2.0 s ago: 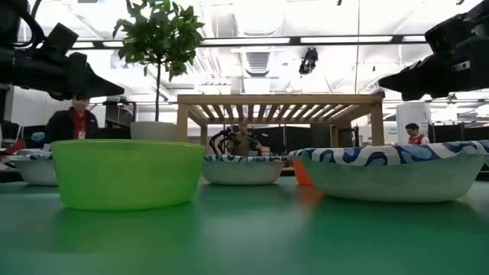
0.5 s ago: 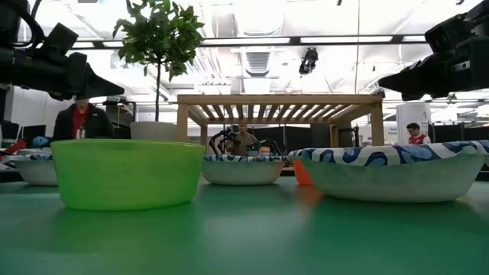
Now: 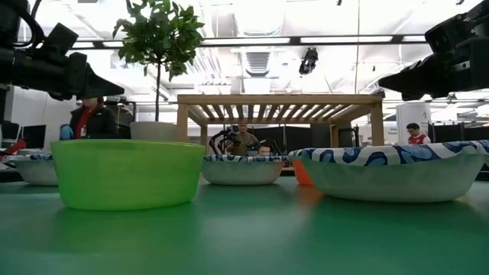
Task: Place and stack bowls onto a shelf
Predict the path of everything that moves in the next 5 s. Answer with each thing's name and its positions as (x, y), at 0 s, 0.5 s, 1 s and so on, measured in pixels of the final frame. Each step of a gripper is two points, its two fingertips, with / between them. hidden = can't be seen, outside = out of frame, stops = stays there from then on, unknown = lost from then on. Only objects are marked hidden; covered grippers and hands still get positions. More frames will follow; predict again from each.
slatted wooden shelf: (280, 136) (280, 136) (280, 136) (280, 136) (280, 136) (280, 136) (280, 136) (270, 136) stops
robot's left gripper: (119, 91)/(121, 91) (119, 91)/(121, 91) (120, 71)/(121, 68) (123, 56)/(123, 52) (138, 20)/(139, 17) (148, 14)/(149, 12) (157, 30)/(157, 29) stops
robot's right gripper: (382, 98)/(382, 98) (382, 98)/(382, 98) (373, 46)/(373, 46) (350, 35)/(350, 35) (339, 32)/(339, 32) (322, 65)/(322, 65) (279, 99)/(279, 99) (244, 119)/(244, 119) (256, 102)/(255, 104) (243, 127)/(244, 125) (251, 176)/(251, 171)

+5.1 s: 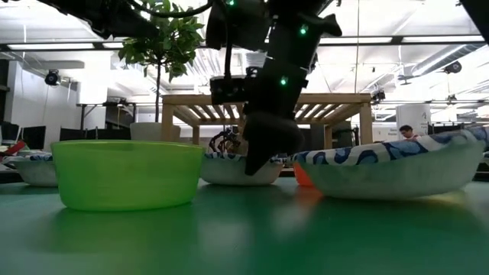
white paper bowl with blue rim: (240, 169) (235, 122) (234, 37) (236, 49) (230, 82) (228, 85) stops
robot's right gripper: (250, 171)/(250, 170) (243, 98)/(243, 98) outside (242, 53)/(242, 53) (237, 84)/(237, 83) (239, 76)/(241, 68) (234, 33)/(240, 31) (265, 32)/(275, 43) (297, 112)/(308, 113) (301, 159)/(310, 154) (300, 166)/(308, 160)

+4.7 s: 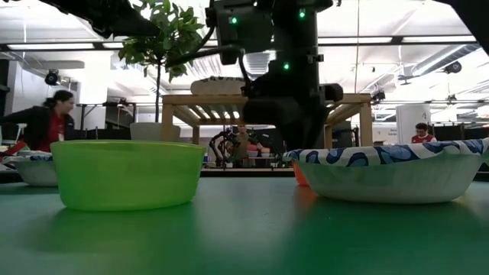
orange plastic bowl: (329, 171) (329, 171) (318, 161) (273, 109) (235, 25) (291, 27) (310, 79) (306, 85) (303, 90) stops
robot's right gripper: (301, 162)/(309, 156) (301, 165)/(307, 161) (303, 156)/(303, 156) (263, 89)/(263, 89) outside (283, 10)/(283, 10) (302, 71)/(302, 71) (294, 83)/(294, 83) (292, 83)/(294, 83) (287, 55)/(291, 57) (249, 3)/(252, 10)

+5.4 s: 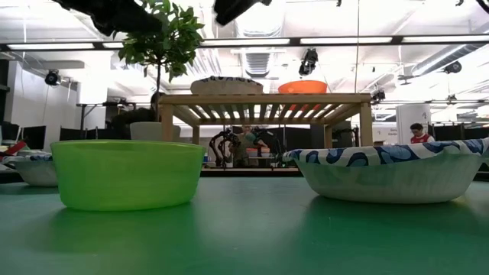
green plastic bowl: (128, 174) (128, 174) (137, 174) (147, 174) (150, 174) (149, 174) (147, 174) (147, 174) (147, 174) (146, 172) (155, 135)
robot's left gripper: (159, 25)/(160, 23) (161, 13)/(160, 11) stops
robot's right gripper: (218, 19)/(220, 27) (177, 124)/(176, 128) (170, 149)/(168, 150) (163, 162)/(162, 163) (159, 152)/(159, 152) outside outside (206, 17)/(206, 17) (173, 116)/(168, 122) (167, 177)/(160, 180) (165, 152)/(165, 152)

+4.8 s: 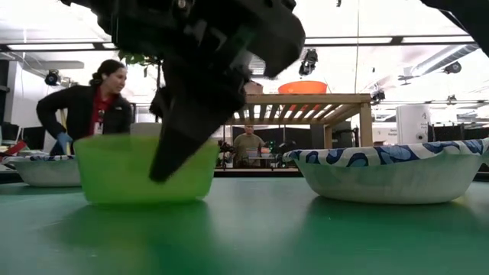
green plastic bowl: (146, 169) (170, 84) (253, 24) (292, 48) (302, 68) (302, 76) (303, 82) (303, 86) stops
robot's left gripper: (161, 14)/(160, 12) (160, 16)/(160, 14) (160, 16)/(160, 13) (160, 17)/(160, 15) (160, 18)/(160, 16) (160, 18)/(160, 15) (160, 18)/(160, 15) (160, 18)/(160, 16) (160, 18)/(160, 16) (160, 18)/(160, 16) (166, 60)/(167, 57)
robot's right gripper: (164, 178)/(163, 178) (187, 66)/(187, 66) outside (288, 52)/(288, 52) (295, 69)/(295, 69) (298, 79)/(298, 79) (295, 80)/(296, 80) (297, 66)/(299, 66) (294, 43)/(294, 43) (298, 41)/(298, 41) (294, 29)/(294, 29)

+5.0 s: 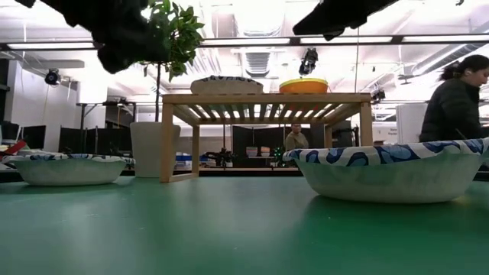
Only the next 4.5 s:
white paper bowl with blue rim: (70, 170) (70, 170) (70, 170) (70, 170) (70, 170) (98, 122) (169, 35) (200, 46) (211, 66) (215, 69)
robot's left gripper: (166, 60)/(167, 57) (117, 125)/(116, 124) (101, 138)/(96, 140) (90, 157)/(88, 161) (81, 167)/(81, 167) (101, 89)/(101, 89) outside (201, 23)/(201, 23) (210, 57)/(210, 57) (213, 55)/(213, 55)
robot's right gripper: (294, 29)/(294, 29) (315, 18)/(315, 18) (324, 24)/(324, 24) stops

